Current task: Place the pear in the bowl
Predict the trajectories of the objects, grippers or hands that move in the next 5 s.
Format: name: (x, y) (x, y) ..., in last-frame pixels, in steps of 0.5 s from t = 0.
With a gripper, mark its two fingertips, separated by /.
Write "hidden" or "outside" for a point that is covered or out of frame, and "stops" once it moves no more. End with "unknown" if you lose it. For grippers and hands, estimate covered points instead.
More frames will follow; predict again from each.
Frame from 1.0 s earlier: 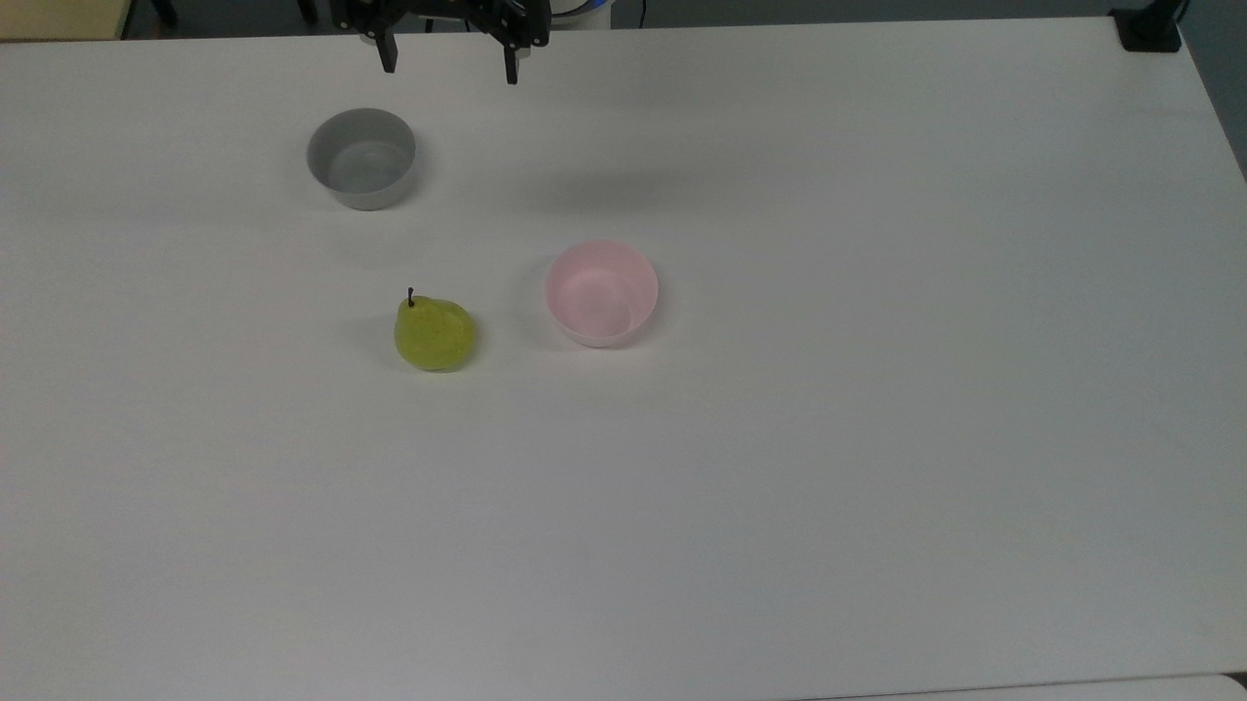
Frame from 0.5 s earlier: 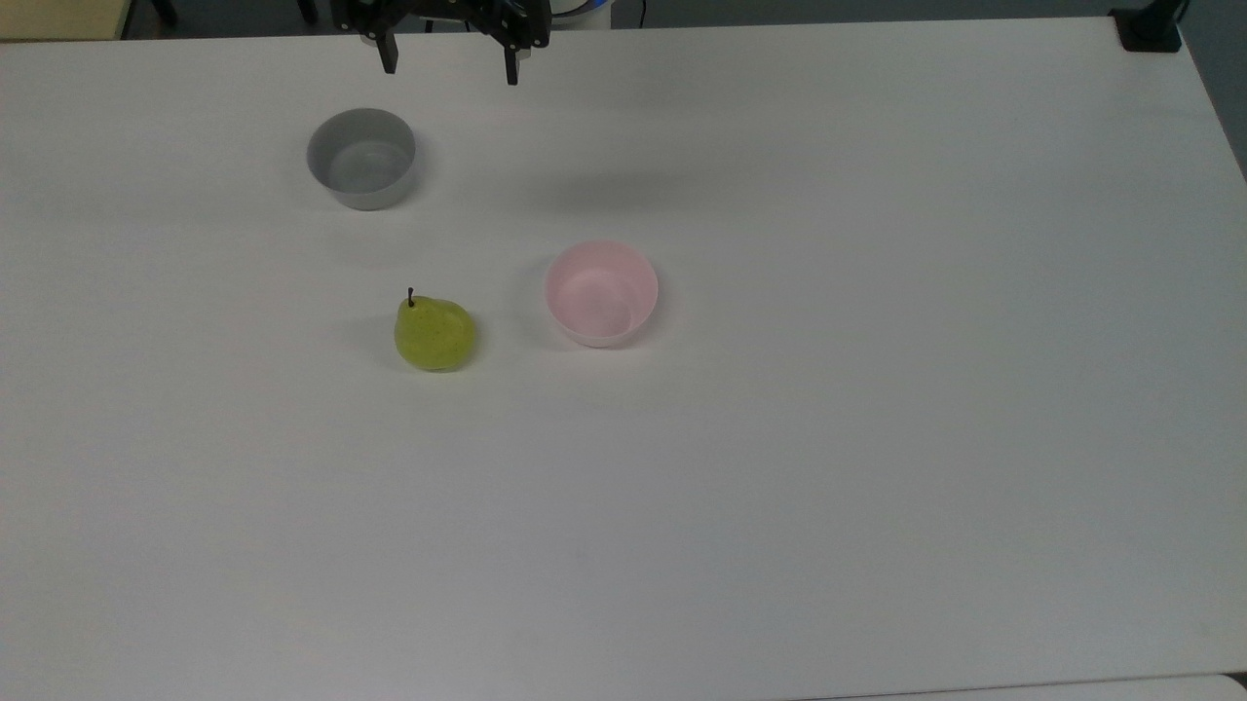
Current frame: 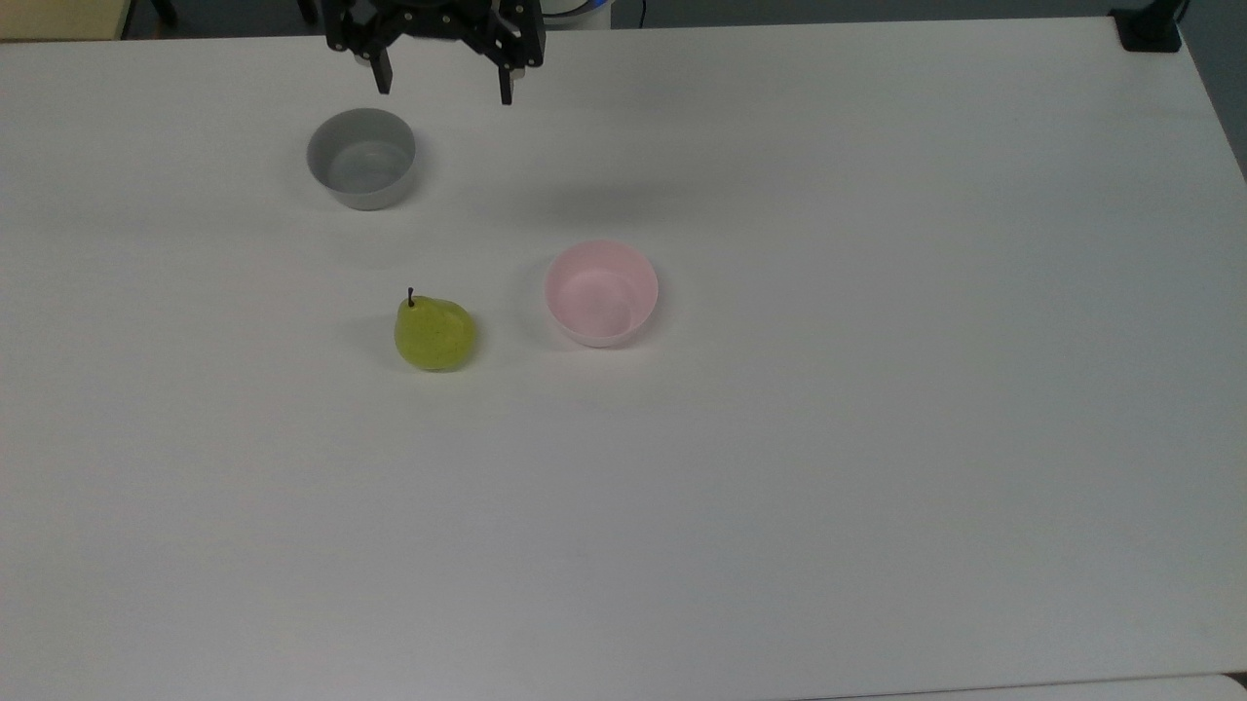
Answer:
green pear: (434, 333) (434, 333) (434, 333) (434, 333) (434, 333) (420, 300) (446, 220) (558, 233) (616, 269) (616, 287) (612, 298)
gripper: (391, 89)/(502, 97) (357, 158)/(460, 161) (374, 255)/(467, 255) (388, 323)/(475, 323) (400, 341)/(475, 340) (387, 316)/(466, 316) (392, 216)/(480, 215) (566, 226)/(647, 219) (583, 276)/(658, 268) (584, 294)/(657, 287) (576, 295)/(658, 289)

